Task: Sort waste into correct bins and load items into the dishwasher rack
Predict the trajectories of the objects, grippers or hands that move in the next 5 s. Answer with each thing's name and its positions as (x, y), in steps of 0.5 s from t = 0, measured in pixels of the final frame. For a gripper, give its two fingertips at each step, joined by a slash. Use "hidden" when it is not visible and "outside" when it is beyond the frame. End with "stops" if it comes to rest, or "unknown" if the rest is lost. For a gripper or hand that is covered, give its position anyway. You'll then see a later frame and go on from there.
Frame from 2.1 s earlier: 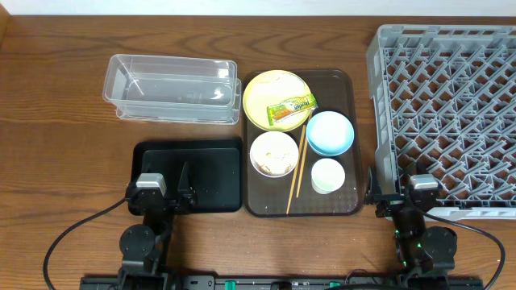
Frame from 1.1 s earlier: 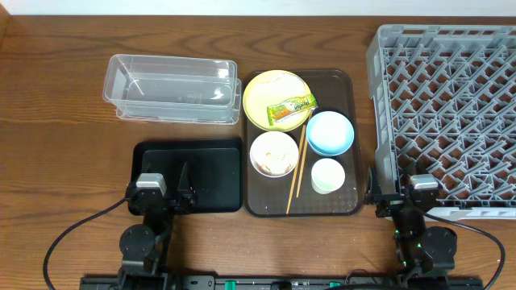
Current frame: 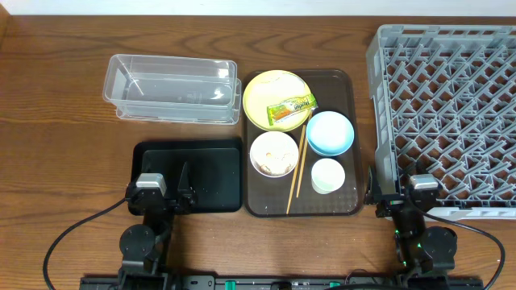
robot's left gripper: (150, 166)/(185, 165) (152, 178)/(186, 176) (161, 169)/(195, 168) (168, 153)/(202, 152) (179, 114)/(213, 117) (242, 68)/(272, 84) (276, 95)/(299, 112) (285, 109)/(294, 116) (287, 116)/(288, 117) (281, 116)/(292, 123) (286, 117)/(287, 118)
robot's right gripper: (371, 167)/(415, 163) (378, 169)/(422, 169) (385, 165)/(432, 167) (385, 155)/(432, 158) stops

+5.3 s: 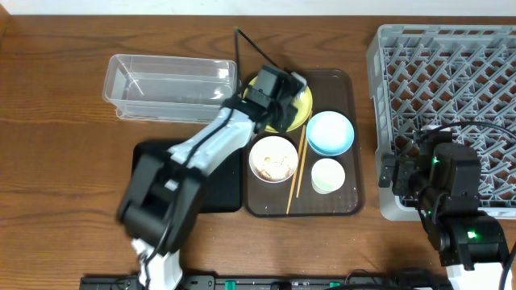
crumpled white napkin: hidden hidden (281, 82) (281, 82) (281, 82) (281, 82) (281, 82) (281, 82) (281, 82) (268, 76) (196, 55)
robot's left gripper: (285, 104)/(286, 104) (208, 66)/(209, 65) (196, 71)/(208, 62) (251, 57)/(276, 68) (273, 69)/(294, 84) (275, 81)/(291, 93) (278, 88)/(287, 95) (276, 83)/(291, 94) (282, 93)/(282, 93) (260, 86)/(261, 86) (190, 73)/(199, 69)

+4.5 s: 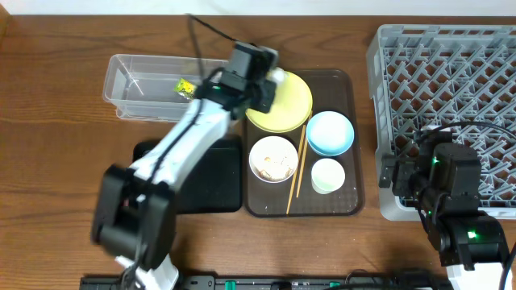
crumpled white napkin: (268, 76) (196, 55) hidden hidden hidden (191, 85) stops
white bowl: (273, 159) (273, 159) (273, 159) (273, 159) (273, 159) (273, 159) (273, 159) (273, 159) (273, 157) (272, 156) (251, 156)
robot's left gripper: (260, 86)/(261, 86) (190, 73)/(199, 69) (192, 107)/(222, 97) (252, 129)/(280, 129) (286, 150)/(308, 153) (287, 160)/(303, 163) (281, 149)/(302, 152) (288, 152)/(309, 157) (290, 157)/(304, 160) (293, 161)/(296, 161) (289, 161)/(290, 161)

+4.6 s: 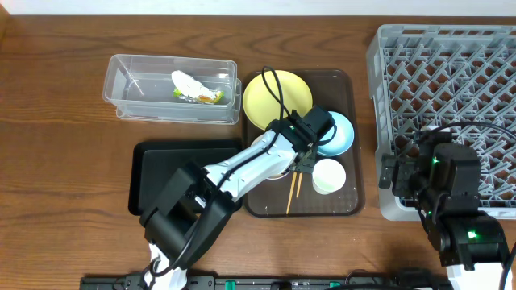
white bowl: (272, 155) (246, 156) (220, 157) (207, 162) (206, 153) (203, 151) (203, 151) (201, 143) (221, 143) (260, 145) hidden
rice food scraps: hidden hidden (204, 163) (197, 170) stops
robot's left gripper: (293, 161)/(294, 161) (288, 157)/(289, 157) (240, 142)/(241, 142) (212, 150)/(212, 149) (201, 135)/(201, 134) (195, 130)/(195, 129) (195, 130)/(194, 129) (192, 122)/(192, 121) (220, 128)/(220, 128) (288, 147)/(288, 148) (282, 154)/(291, 156)

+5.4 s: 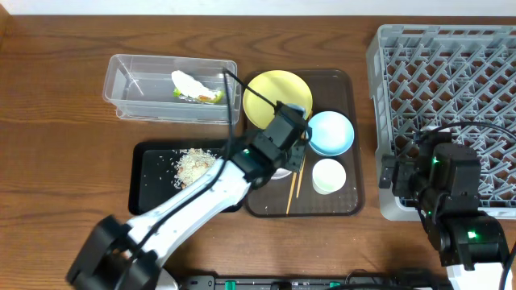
pale green cup: (329, 176) (327, 178) (324, 180) (290, 111) (307, 123) (318, 131) (318, 130) (320, 129) (343, 127) (415, 141) (455, 157)
robot's left gripper: (282, 141)/(302, 146) (304, 161)/(322, 168) (311, 173)/(312, 173) (273, 106)/(274, 106) (296, 129)/(297, 128) (306, 134)/(307, 133) (307, 132)/(308, 132) (307, 133)/(308, 130) (272, 133)/(281, 129) (221, 128)/(237, 126) (214, 128)/(231, 126)
robot's right gripper: (385, 156)/(431, 159) (385, 156)/(431, 159) (385, 156)/(431, 158) (371, 133)/(416, 131) (318, 149)/(339, 126) (315, 151)/(323, 130) (315, 148)/(323, 125) (316, 145)/(323, 126) (334, 141)/(350, 133) (417, 136)/(443, 141) (454, 160)/(479, 172)

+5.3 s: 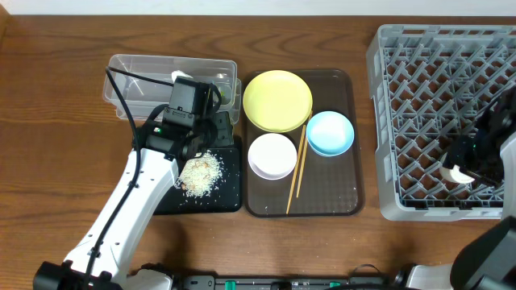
light blue bowl: (330, 134) (330, 134) (330, 134) (330, 134) (328, 134) (372, 81) (410, 39) (431, 39) (425, 45) (418, 50) hidden
robot's left gripper: (213, 129)/(231, 127) (212, 130)/(232, 127) (186, 147)/(206, 141) (181, 148)/(202, 142) (181, 148)/(203, 142) (181, 148)/(203, 141) (181, 148)/(203, 140) (180, 147)/(203, 140) (180, 147)/(204, 140) (180, 147)/(204, 139) (175, 154)/(198, 146)
robot's right gripper: (450, 166)/(475, 177) (441, 160)/(475, 177) (393, 101)/(423, 103) (346, 121)/(367, 121) (349, 137)/(349, 137) (379, 99)/(379, 99) (457, 30)/(457, 30) (459, 33)/(459, 33) (448, 46)/(448, 46) (422, 73)/(427, 72) (371, 89)/(392, 86)

